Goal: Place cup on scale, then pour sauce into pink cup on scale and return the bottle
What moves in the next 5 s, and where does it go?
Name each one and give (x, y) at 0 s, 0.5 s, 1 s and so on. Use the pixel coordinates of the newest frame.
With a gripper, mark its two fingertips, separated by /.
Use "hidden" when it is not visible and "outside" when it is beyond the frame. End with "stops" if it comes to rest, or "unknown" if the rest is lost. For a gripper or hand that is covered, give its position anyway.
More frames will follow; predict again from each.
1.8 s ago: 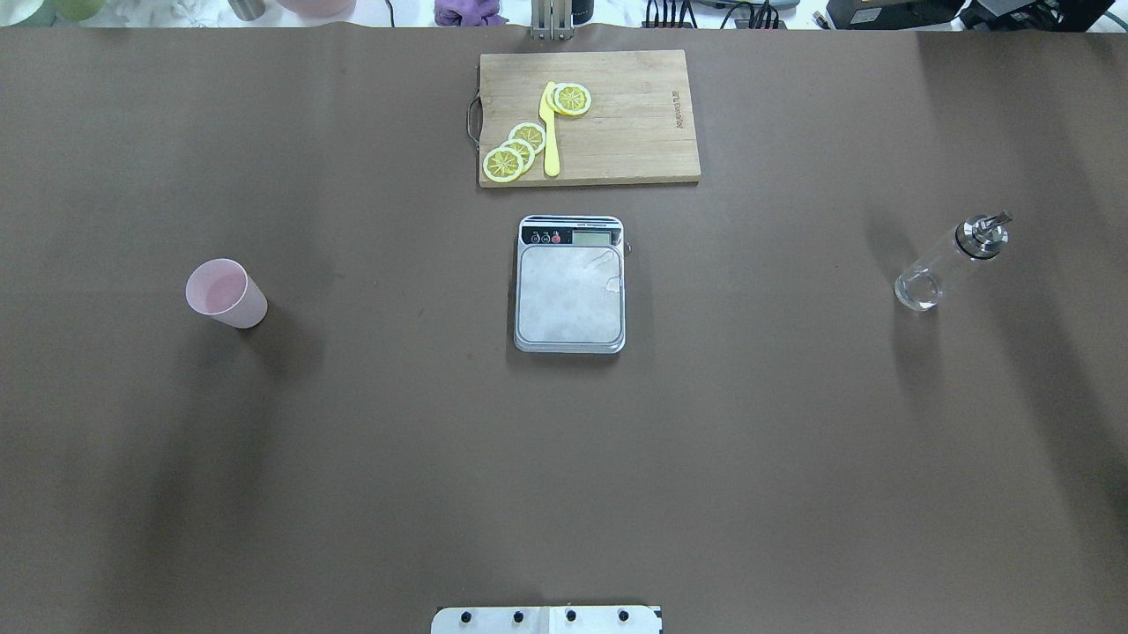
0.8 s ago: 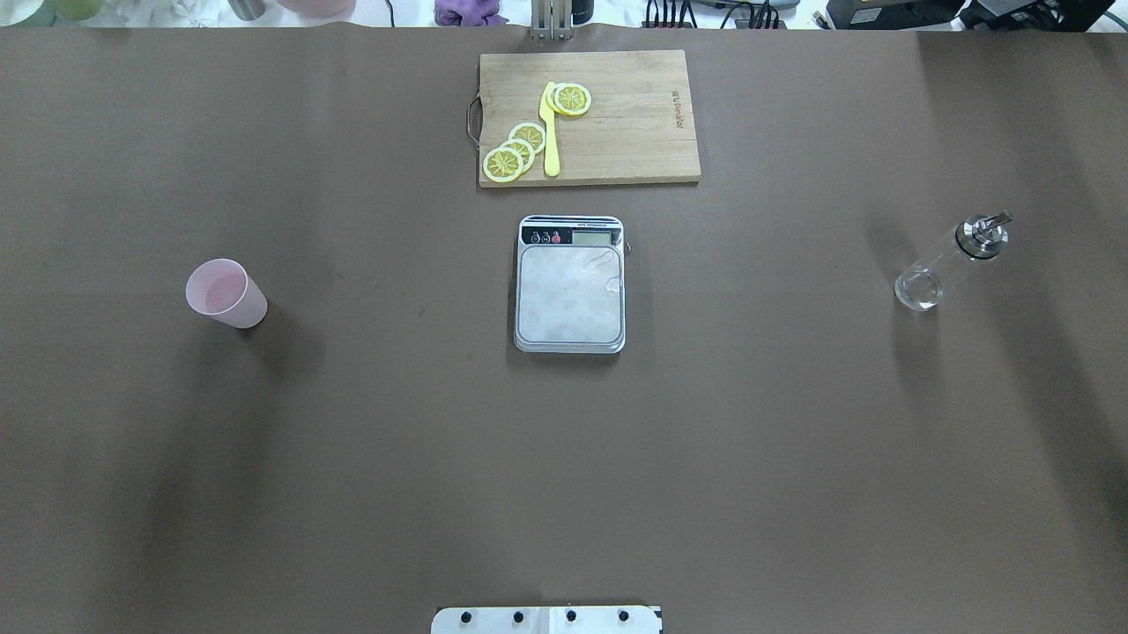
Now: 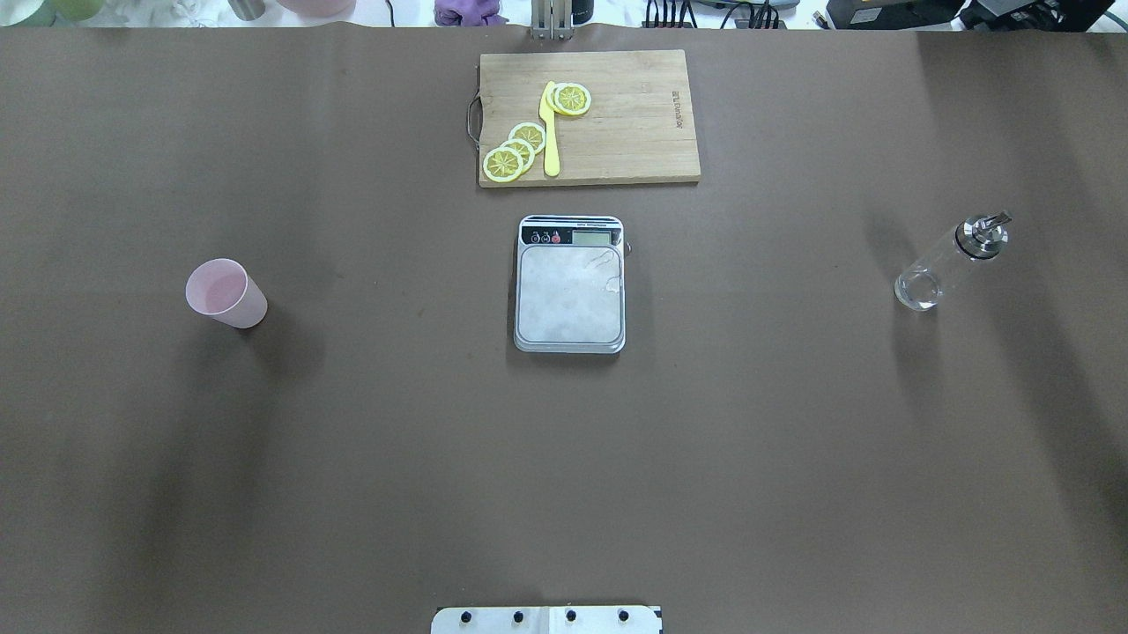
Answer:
robot's left gripper: outside outside outside outside outside outside outside/(54, 205) (104, 252)/(174, 236) (140, 279)/(208, 267) (159, 297)/(221, 287) (179, 300)/(214, 295)

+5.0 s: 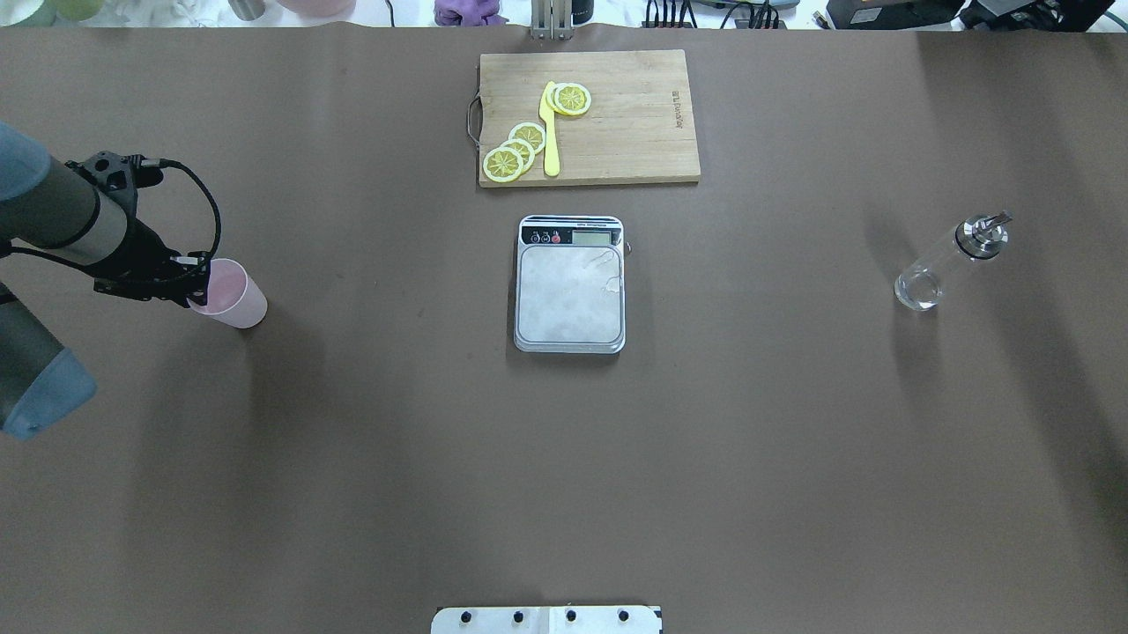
pink plastic cup: (226, 292) (238, 278) (357, 249) (425, 232) (558, 242) (571, 267) stops
robot's left gripper: (182, 300)/(212, 296) (208, 288)/(210, 288) (297, 229)/(299, 228) (468, 253)/(470, 252) (530, 253)/(532, 252) (545, 277)/(547, 275) (547, 284)/(548, 283) (539, 290)/(560, 274) (502, 283)/(563, 241) (422, 262)/(491, 221) (315, 226)/(395, 194)

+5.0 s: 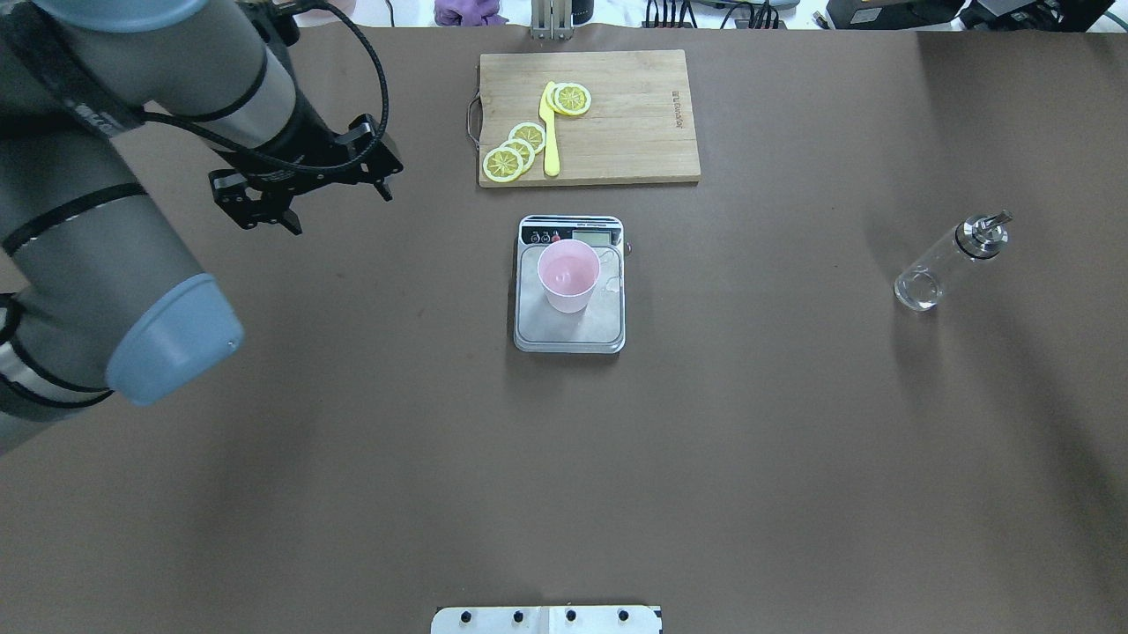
glass bottle with metal spout: (948, 262) (948, 262) (948, 262) (948, 262) (948, 262) (948, 262) (948, 262) (949, 262) (951, 260) (953, 259) (933, 232)
robot's left gripper: (307, 225)/(388, 194) (173, 221)/(260, 214) (128, 217)/(217, 216) (131, 216)/(220, 215) (132, 217)/(221, 216) (135, 219)/(222, 218) stops
robot's right gripper: outside (1119, 255)/outside (1079, 306)/outside (1033, 323)/(1085, 300) (998, 305)/(1051, 282) (961, 301)/(1016, 282) (946, 295)/(1002, 276) (934, 282)/(991, 263) (924, 273)/(981, 254) (923, 269)/(975, 253) (918, 260)/(958, 246)

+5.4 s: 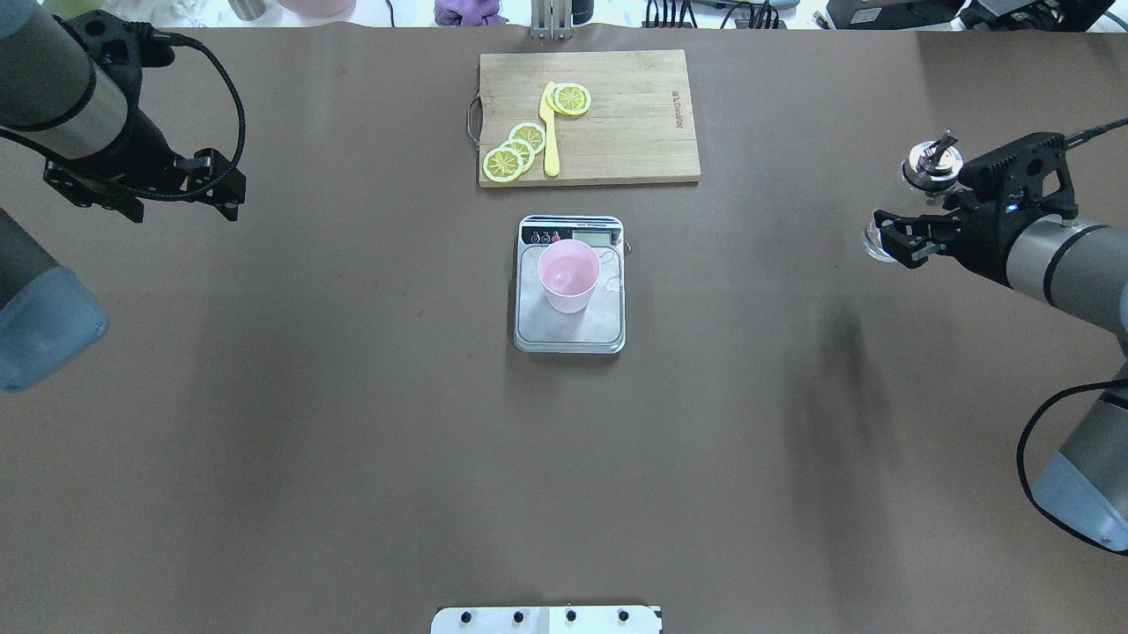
glass bottle with metal spout: (910, 201) (816, 186) (745, 196) (744, 212) (722, 219) (704, 222) (686, 202) (688, 194) (690, 190) (693, 183) (696, 179)
robot's left gripper: (144, 214)/(231, 213) (139, 208)/(226, 207) (114, 185)/(201, 191) (94, 186)/(180, 199) (72, 195)/(159, 210) (58, 200)/(145, 214) (42, 200)/(130, 215) stops
robot's right gripper: (883, 217)/(929, 196) (815, 184)/(864, 153) (733, 224)/(775, 187) (738, 231)/(768, 189) (720, 234)/(743, 194) (702, 235)/(716, 197) (687, 217)/(690, 177) (691, 208)/(687, 169) (695, 204)/(688, 167) (697, 197)/(686, 162) (700, 191)/(687, 158)

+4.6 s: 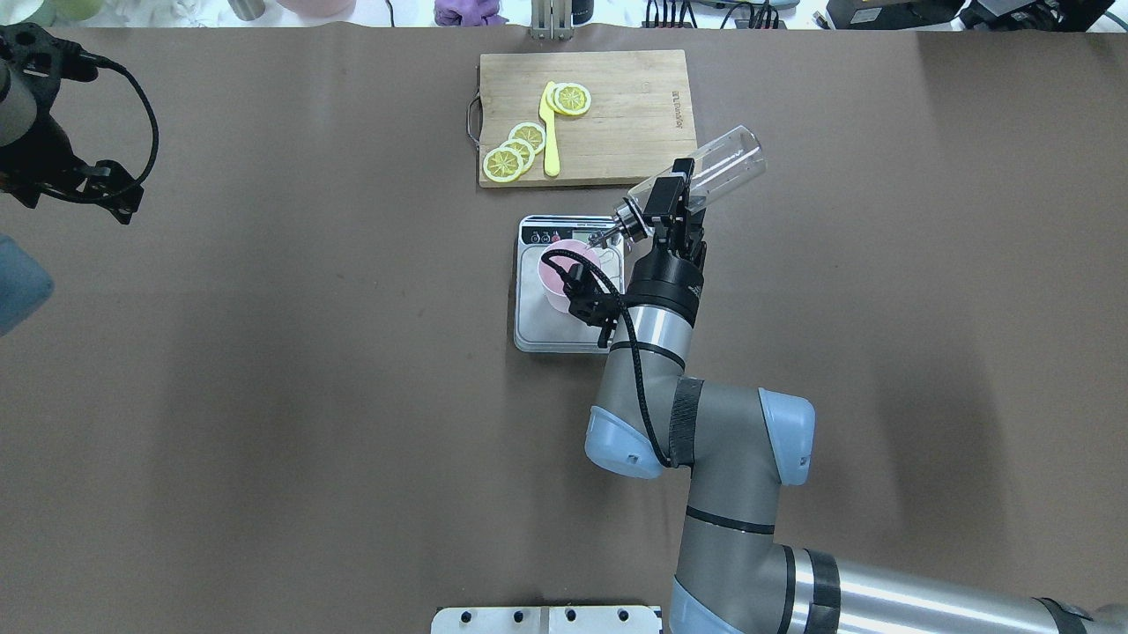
glass bottle with metal spout: (694, 181) (696, 178) (694, 181) (691, 185) (689, 190) (682, 202) (711, 191) (780, 172) (813, 168) (841, 182) (854, 195)
robot's left gripper: (37, 200)/(124, 216) (36, 197)/(123, 213) (35, 197)/(122, 212) (35, 195)/(122, 211) (34, 196)/(121, 211) (35, 195)/(122, 210) (39, 187)/(126, 203) (35, 175)/(123, 191) (28, 170)/(118, 185) stops
robot's right gripper: (698, 195)/(686, 161) (701, 191)/(687, 157) (705, 192)/(690, 159) (700, 191)/(687, 157) (692, 203)/(689, 168) (677, 217)/(691, 179) (725, 206)/(757, 166) (772, 184)/(818, 154) (793, 174)/(841, 159) (816, 188)/(863, 179) (829, 201)/(874, 195)

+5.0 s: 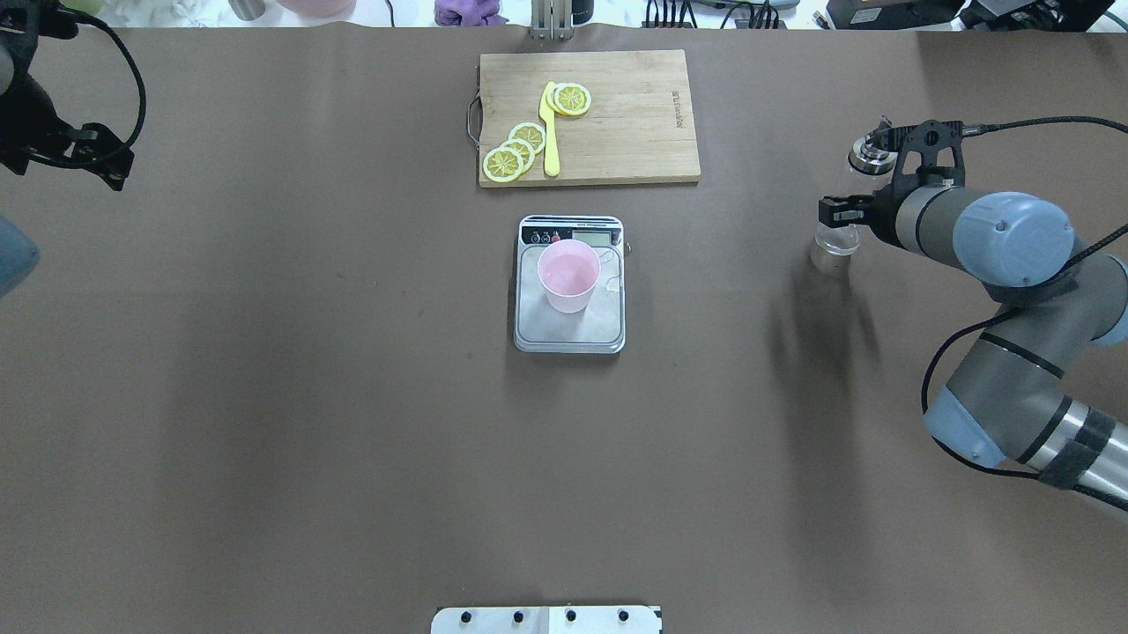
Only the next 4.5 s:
robot's left gripper: (26, 167)/(116, 182) (27, 167)/(117, 182) (26, 167)/(115, 182) (25, 167)/(114, 182) (22, 169)/(112, 185) (12, 165)/(102, 181) outside outside outside outside
robot's right gripper: (829, 201)/(874, 195) (826, 206)/(877, 198) (827, 211)/(892, 200) (859, 245)/(928, 232) (937, 265)/(1007, 253) (1090, 244)/outside outside outside outside outside

